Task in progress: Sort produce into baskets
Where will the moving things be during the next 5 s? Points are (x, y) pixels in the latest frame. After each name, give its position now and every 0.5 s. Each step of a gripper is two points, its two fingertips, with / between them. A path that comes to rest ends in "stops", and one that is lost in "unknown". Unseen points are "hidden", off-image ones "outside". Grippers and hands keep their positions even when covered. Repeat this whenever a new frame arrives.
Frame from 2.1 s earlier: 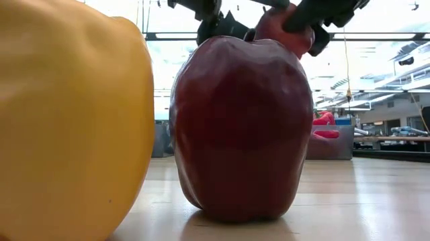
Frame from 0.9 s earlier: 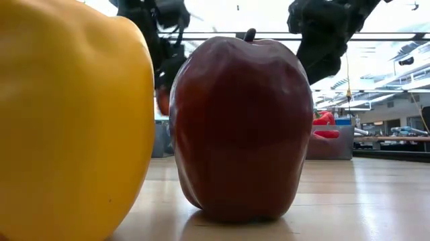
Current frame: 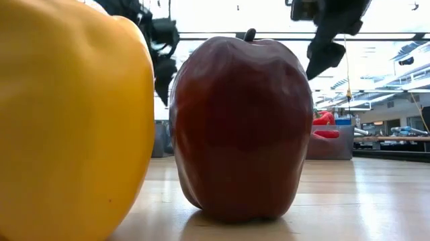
red and yellow apple: hidden hidden hidden hidden hidden hidden (247, 0) (235, 13) (198, 66) hidden hidden
robot's left gripper: (154, 107)/(168, 106) (200, 72)/(208, 55) (184, 37)/outside (175, 29)/outside (185, 52)/(188, 9) (220, 15)/outside (234, 9)/outside (233, 23)/outside (182, 72)/(198, 67) (154, 105)/(170, 105) (153, 121)/(173, 121)
robot's right gripper: (316, 47)/(307, 79) outside/(385, 37) outside outside outside outside/(294, 52) outside/(250, 2) outside/(246, 14) outside/(261, 33) (257, 24)/(264, 51) (263, 35)/(269, 61)

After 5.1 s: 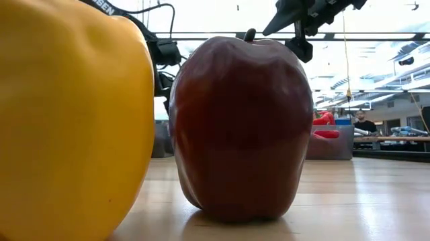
dark red apple: (241, 129) (241, 129) (241, 129) (241, 129) (241, 129) (241, 129) (241, 129) (241, 129) (231, 126) (215, 123) (200, 106)
robot's left gripper: (153, 120)/(173, 120) (177, 74)/(192, 68) (178, 31)/(190, 16) outside outside outside outside (149, 13)/outside (151, 21)/outside (139, 54)/(132, 17) (141, 69)/(137, 46)
robot's right gripper: (263, 34)/(269, 61) (261, 28)/(265, 57) (244, 16)/(251, 55) outside/(250, 48) outside/(267, 54) (257, 0)/(263, 60) outside/(271, 49) outside/(245, 63) (275, 20)/(204, 92) (214, 59)/(196, 95) (198, 51)/(190, 92)

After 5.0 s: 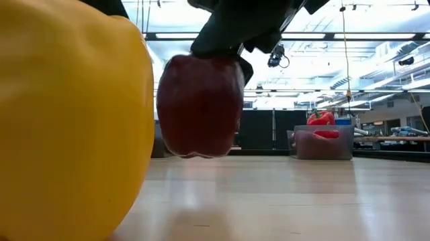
dark red apple: (200, 106) (189, 63) (195, 30) (189, 36) (172, 63) (151, 102) (163, 131) stops
robot's left gripper: (141, 69)/(137, 46) (139, 86)/(143, 72) (183, 55)/(196, 34) (206, 44)/(217, 25) (168, 74)/(181, 72) (147, 106)/(164, 107) (146, 105)/(163, 103) (134, 96)/(146, 86) (94, 114)/(108, 110) (80, 130)/(95, 125) (90, 138)/(100, 135)
robot's right gripper: (198, 51)/(190, 92) (188, 30)/(189, 55) outside/(198, 18) outside/(200, 18) (219, 23)/(232, 40) (227, 38)/(238, 53) (229, 40)/(238, 55) (228, 36)/(238, 54) (222, 31)/(234, 50) stops

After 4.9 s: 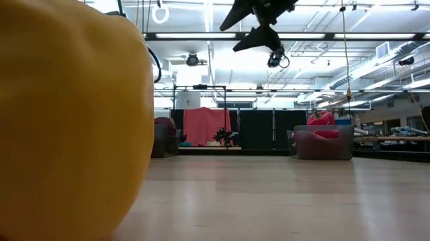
robot's left gripper: (87, 139)/(99, 135) (110, 114)/(120, 110) (138, 108)/(148, 105) (144, 108)/(158, 105) (150, 76)/(163, 68) (113, 53)/(121, 35) (59, 101)/(57, 91) (41, 130)/(37, 127) (36, 135)/(32, 135) (56, 66)/(53, 50) outside
robot's right gripper: (222, 29)/(234, 49) (222, 29)/(234, 49) (223, 34)/(236, 53) (228, 40)/(240, 57) (229, 40)/(241, 58) (220, 31)/(231, 54) outside/(223, 30) outside/(222, 23) outside/(222, 25) outside/(223, 27) (213, 11)/(226, 36)

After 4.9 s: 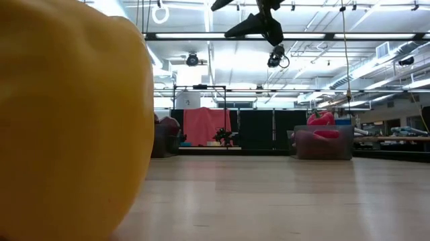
yellow bell pepper: (64, 122) (64, 122) (64, 122) (64, 122) (64, 122) (64, 122) (64, 122) (64, 122) (64, 121) (61, 113) (46, 72)
robot's left gripper: (9, 35)/outside outside outside outside outside outside outside (131, 49)/outside (131, 114)/(44, 44) (125, 140)/(67, 103) (109, 82)/(91, 53)
robot's right gripper: (213, 10)/(225, 36) (214, 13)/(227, 38) (213, 8)/(226, 37) outside/(221, 28) outside/(232, 8) outside/(297, 21) outside/(339, 20) (347, 15)/(355, 47) (373, 48)/(373, 64) (387, 47)/(382, 63) (376, 47)/(375, 62)

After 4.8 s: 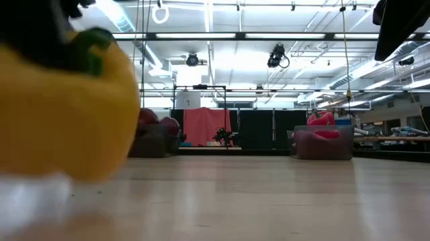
yellow bell pepper: (57, 107) (30, 20) hidden hidden hidden hidden hidden hidden hidden hidden hidden
robot's left gripper: (117, 120)/(79, 86) (70, 37)/(53, 6) outside outside outside outside (104, 8)/outside (134, 1)/(134, 0) (108, 24)/(108, 24) (93, 23)/(93, 23) (100, 43)/(100, 43)
robot's right gripper: (385, 47)/(381, 63) (362, 44)/(367, 60) (357, 41)/(363, 59) (330, 38)/(341, 57) (293, 41)/(309, 60) (244, 19)/(261, 43) (244, 13)/(245, 15) outside (296, 2)/(296, 2) (320, 20)/(320, 20) (326, 33)/(326, 33)

